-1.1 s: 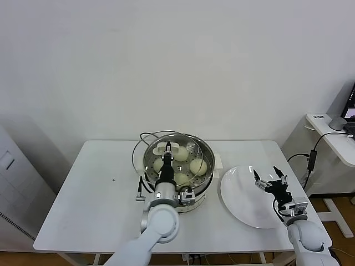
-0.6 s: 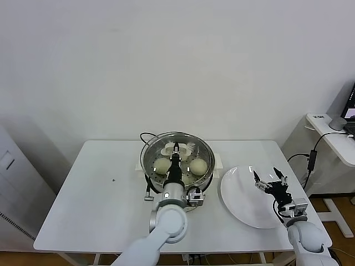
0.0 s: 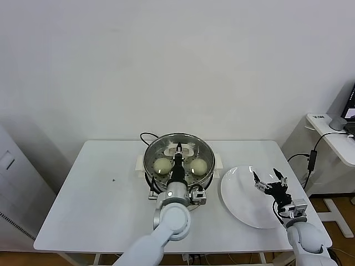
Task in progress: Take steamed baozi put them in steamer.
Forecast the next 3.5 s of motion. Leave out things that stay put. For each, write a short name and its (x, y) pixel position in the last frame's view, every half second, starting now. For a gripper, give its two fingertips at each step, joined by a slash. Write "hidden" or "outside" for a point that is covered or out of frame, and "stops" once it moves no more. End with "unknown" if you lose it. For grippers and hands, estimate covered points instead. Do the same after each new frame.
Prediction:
robot's left gripper: (178, 143)/(178, 144) (178, 145)/(178, 146) (173, 146)/(174, 152) (153, 143)/(169, 158) (111, 144)/(133, 149) (99, 165)/(119, 167) (95, 172)/(115, 173) (94, 175)/(114, 175)

